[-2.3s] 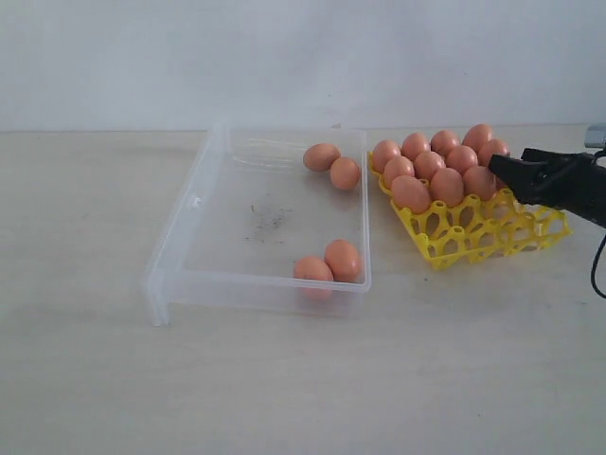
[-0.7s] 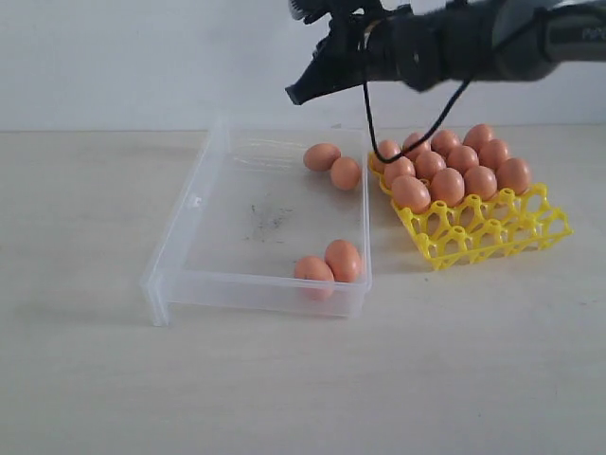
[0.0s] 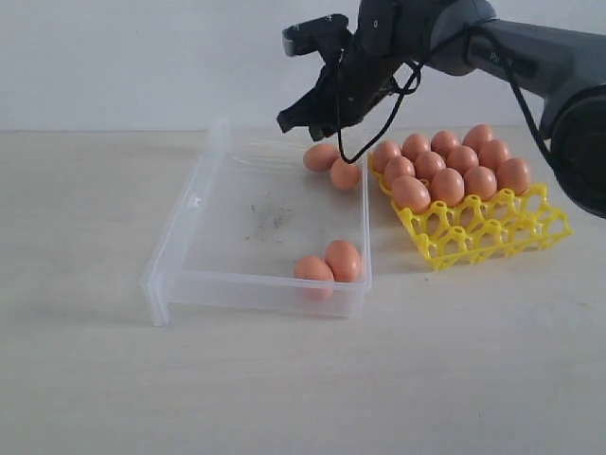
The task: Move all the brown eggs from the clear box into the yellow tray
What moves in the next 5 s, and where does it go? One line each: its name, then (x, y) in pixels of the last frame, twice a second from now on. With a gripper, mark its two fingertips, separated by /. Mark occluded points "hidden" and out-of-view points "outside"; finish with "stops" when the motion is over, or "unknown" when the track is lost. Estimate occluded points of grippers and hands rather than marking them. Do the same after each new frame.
brown egg: (345, 173) (339, 172) (333, 171) (330, 170) (333, 171) (315, 166) (266, 165) (281, 136) hidden (287, 77) (352, 97)
brown egg: (322, 157) (314, 157) (306, 157) (302, 156) (305, 157) stops
robot's right gripper: (312, 131)/(320, 128) (320, 153)/(349, 147) (316, 169)/(347, 164) (314, 162)/(344, 160) (316, 163)/(340, 157) (306, 158)/(329, 151) (260, 167)/(275, 150) (297, 131)/(310, 118) (301, 128)/(314, 106) (300, 72)/(326, 58) (355, 88)/(377, 77)

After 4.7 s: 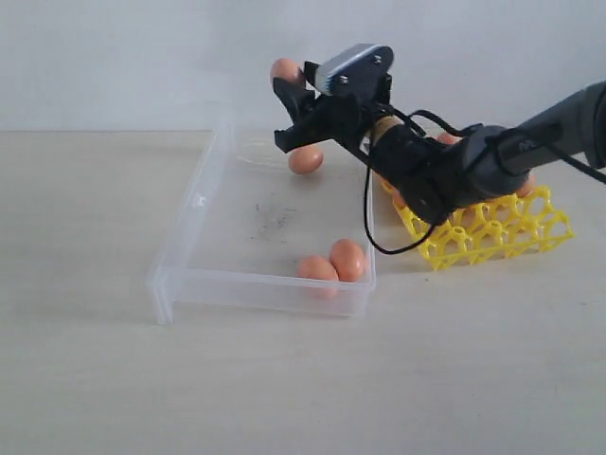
brown egg: (287, 77) (396, 111) (423, 145) (430, 179) (436, 208) (435, 209) (432, 219) stops
robot's right gripper: (280, 83)/(306, 70) (392, 106)/(410, 93) (413, 191)/(427, 174) (429, 209)/(444, 188) (430, 212)/(445, 195) (429, 212)/(444, 196) (428, 199)/(458, 170) (323, 98)/(323, 98) (277, 66)/(277, 66) (288, 6)/(288, 6) (299, 84)/(325, 91)

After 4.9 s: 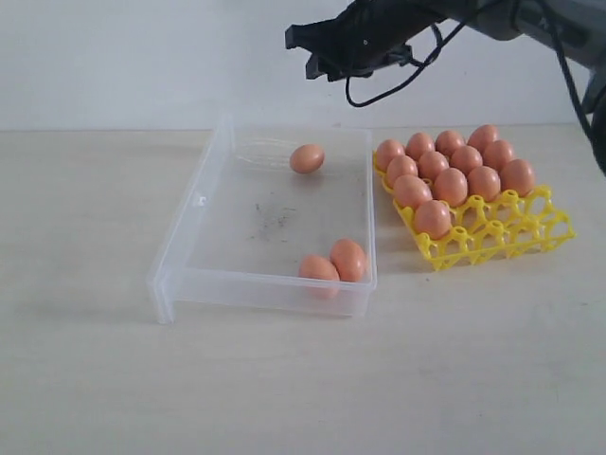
brown egg: (307, 159) (307, 159) (308, 159) (307, 160) (306, 160) (306, 160) (308, 158) (309, 156) (308, 153) (299, 152) (288, 150)
clear plastic box: (273, 221) (273, 221) (273, 221) (273, 221) (274, 221) (275, 221) (277, 219) (280, 217) (283, 215) stops
robot's right gripper: (309, 70)/(326, 72) (296, 89)/(323, 97) (352, 81)/(367, 81) (311, 124)/(336, 138) (307, 124)/(334, 132) (294, 143)/(320, 148) (321, 137)/(346, 143) (300, 152)/(325, 154) (301, 152)/(324, 152) (302, 158)/(303, 157) (302, 150)/(311, 146)

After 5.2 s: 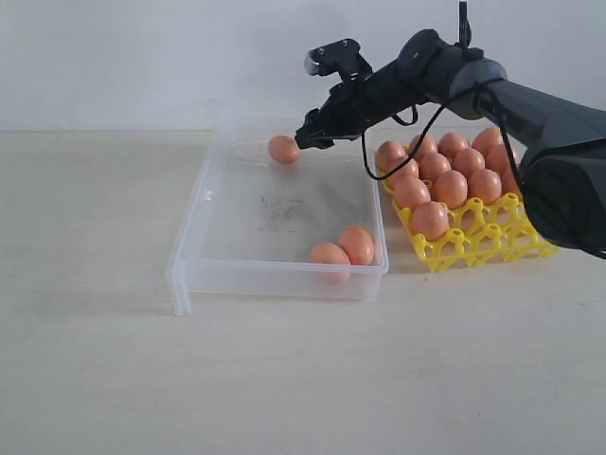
brown egg: (284, 150) (286, 150) (286, 150) (285, 150) (282, 156) (283, 164) (283, 173) (284, 182) (283, 186) (280, 181) (281, 176)
robot's right gripper: (297, 140)/(321, 129) (309, 123)/(313, 120) (307, 110)/(324, 91) (310, 103)/(330, 93) (346, 88)/(352, 87) (321, 144)/(323, 143) (280, 170)/(298, 141) (292, 157)/(302, 123) (316, 125)/(326, 99) (316, 127)/(336, 108) (340, 122)/(340, 122)

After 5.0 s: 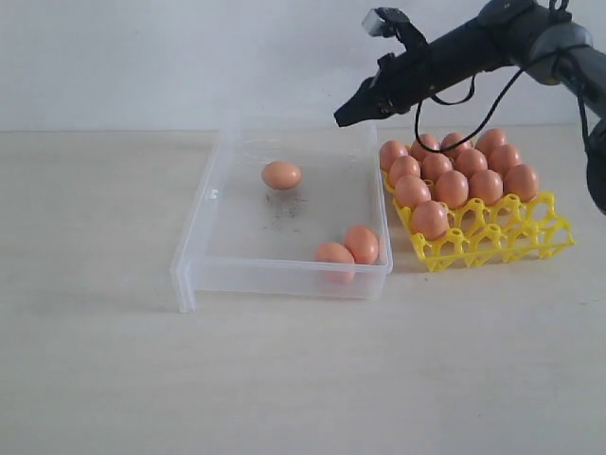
robot's right gripper: (337, 117)/(337, 117) (377, 43)/(377, 43) outside outside outside outside (287, 106)/(290, 103) (339, 80)/(339, 80) (324, 45)/(324, 45) (344, 32)/(344, 31) (325, 133)/(325, 132)

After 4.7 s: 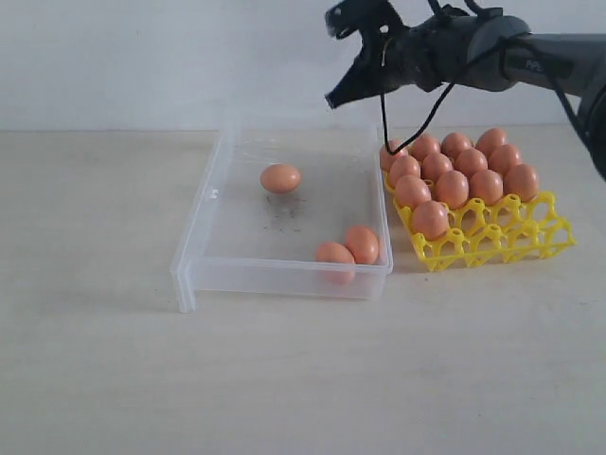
brown egg: (280, 178) (280, 178) (280, 178) (280, 178) (280, 178) (282, 177) (318, 158) (381, 121) (449, 101) (472, 131) (483, 159)
robot's right gripper: (363, 76)/(363, 76) (311, 132)/(311, 132) (291, 148)/(304, 115) (291, 189)/(296, 155) (285, 198)/(290, 163) (283, 186)/(287, 162) (306, 169)/(313, 150) (381, 114)/(391, 108) (451, 118)/(463, 111) (482, 120)/(495, 113) (469, 176)/(487, 171)

